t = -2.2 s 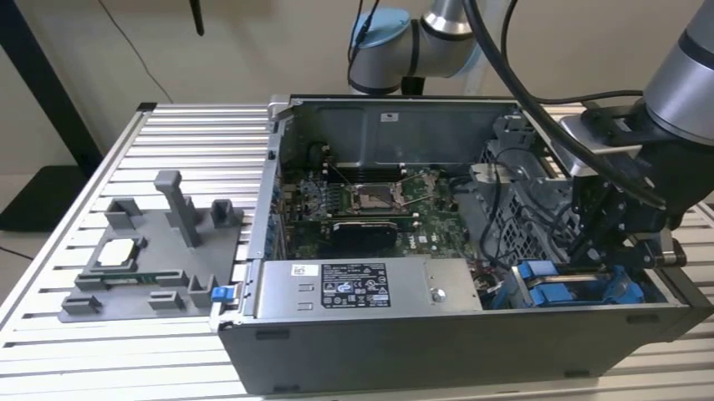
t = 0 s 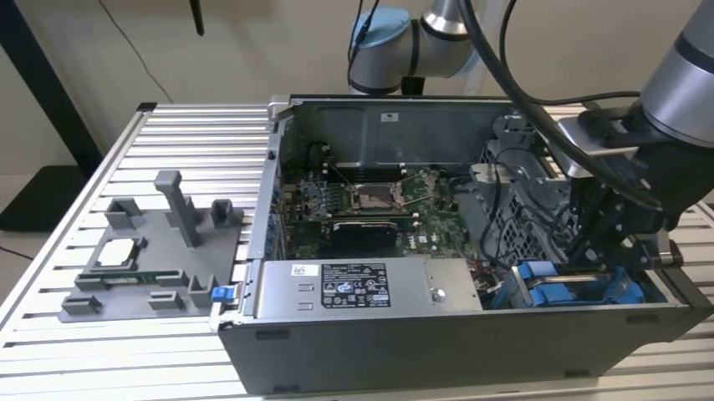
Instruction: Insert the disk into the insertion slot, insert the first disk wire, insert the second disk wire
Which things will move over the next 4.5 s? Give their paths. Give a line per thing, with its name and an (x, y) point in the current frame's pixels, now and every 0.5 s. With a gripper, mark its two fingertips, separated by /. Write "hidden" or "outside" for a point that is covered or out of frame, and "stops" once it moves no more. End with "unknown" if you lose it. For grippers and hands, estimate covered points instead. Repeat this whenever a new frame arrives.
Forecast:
gripper: (577, 255)/(577, 255) (576, 257)/(576, 257) (563, 218)/(603, 286) (566, 214)/(607, 282) (568, 211)/(610, 279) (572, 205)/(615, 274) (577, 197)/(621, 266) (583, 188)/(630, 257) (589, 177)/(639, 247) (594, 169)/(646, 239)

